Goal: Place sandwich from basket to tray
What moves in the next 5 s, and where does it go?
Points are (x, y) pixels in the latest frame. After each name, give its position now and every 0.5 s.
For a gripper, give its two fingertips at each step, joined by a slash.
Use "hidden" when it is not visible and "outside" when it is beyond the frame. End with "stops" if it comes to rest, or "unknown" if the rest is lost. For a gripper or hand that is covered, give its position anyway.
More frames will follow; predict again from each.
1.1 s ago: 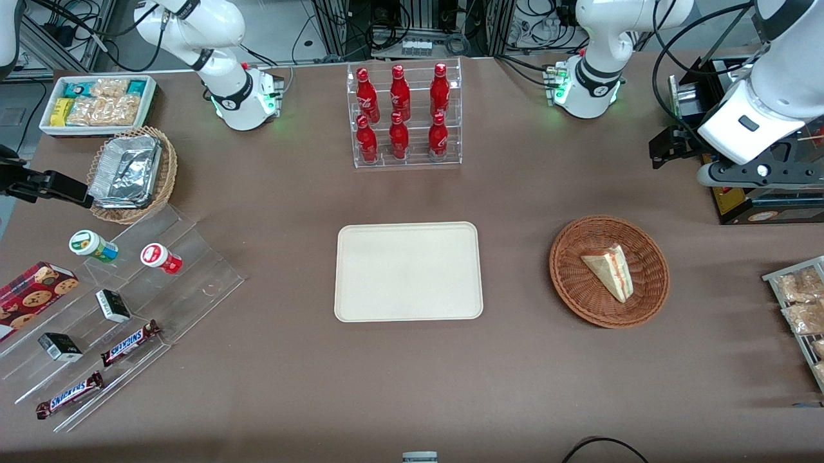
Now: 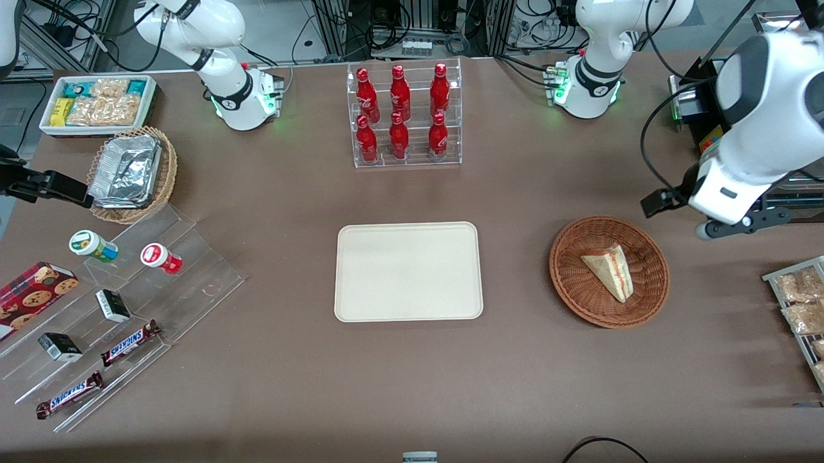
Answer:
wedge sandwich: (610, 271) (610, 271) (610, 271) (610, 271) (610, 271) (618, 269) (586, 270) (498, 269) (434, 272) (419, 274) (418, 276)
gripper: (647, 214)/(691, 204) (628, 244)/(659, 222) (614, 257)/(642, 236) (603, 264)/(631, 245) (596, 265)/(616, 252) (610, 257)/(620, 251) (577, 247)/(585, 244) (491, 240)/(499, 239) (429, 251)/(436, 252) (418, 259)/(425, 259) (420, 260)/(426, 260)

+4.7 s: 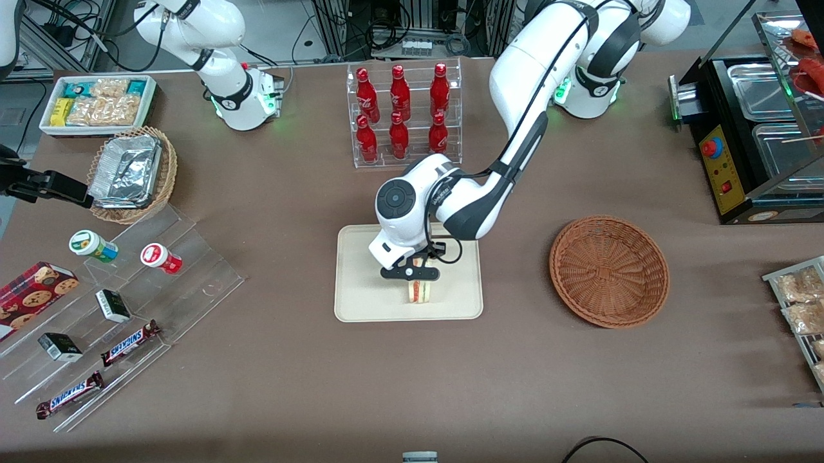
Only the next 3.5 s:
gripper: (419, 260)/(426, 260) (420, 261)/(428, 261) (406, 261)/(437, 261) (402, 264)/(437, 264) (426, 277)/(466, 274) (502, 314)/(545, 308) (591, 304)/(638, 299) (633, 242)/(684, 240)

